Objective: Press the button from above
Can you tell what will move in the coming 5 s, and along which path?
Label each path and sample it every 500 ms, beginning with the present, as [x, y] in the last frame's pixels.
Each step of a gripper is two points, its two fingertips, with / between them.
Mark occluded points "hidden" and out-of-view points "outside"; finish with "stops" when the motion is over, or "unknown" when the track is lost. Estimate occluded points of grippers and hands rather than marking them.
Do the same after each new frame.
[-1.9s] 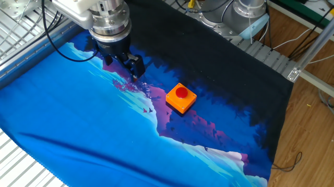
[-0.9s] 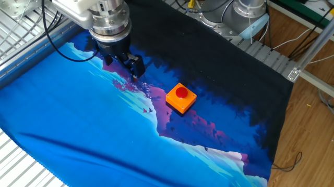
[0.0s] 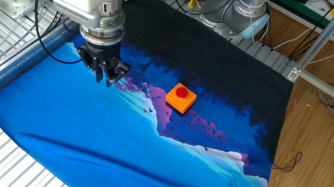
gripper: [105, 81]/[104, 81] [100, 83]/[100, 83] [102, 85]/[102, 84] [107, 85]/[107, 85] [112, 87]/[112, 87] [113, 85]/[113, 85] [112, 85]/[111, 85] [116, 83]/[115, 83] [135, 86]/[135, 86] [148, 93]/[148, 93] [148, 95]/[148, 95]

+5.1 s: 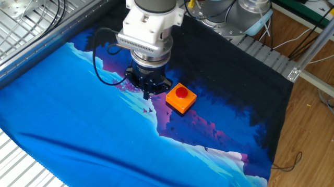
gripper: [148, 95]/[147, 95] [160, 91]/[160, 91] [175, 90]/[175, 90] [183, 88]/[182, 88] [183, 90]/[183, 89] [183, 90]/[182, 90] [183, 91]/[183, 90] [182, 92]/[182, 92] [181, 92]/[181, 91] [181, 89]/[181, 89] [182, 84]/[182, 84]

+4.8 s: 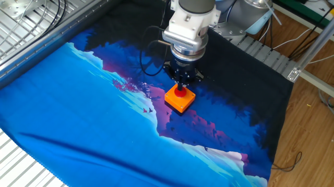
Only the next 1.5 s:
gripper: [182, 87]/[181, 87] [179, 81]/[179, 81] [163, 77]/[163, 77] [152, 74]/[152, 74]

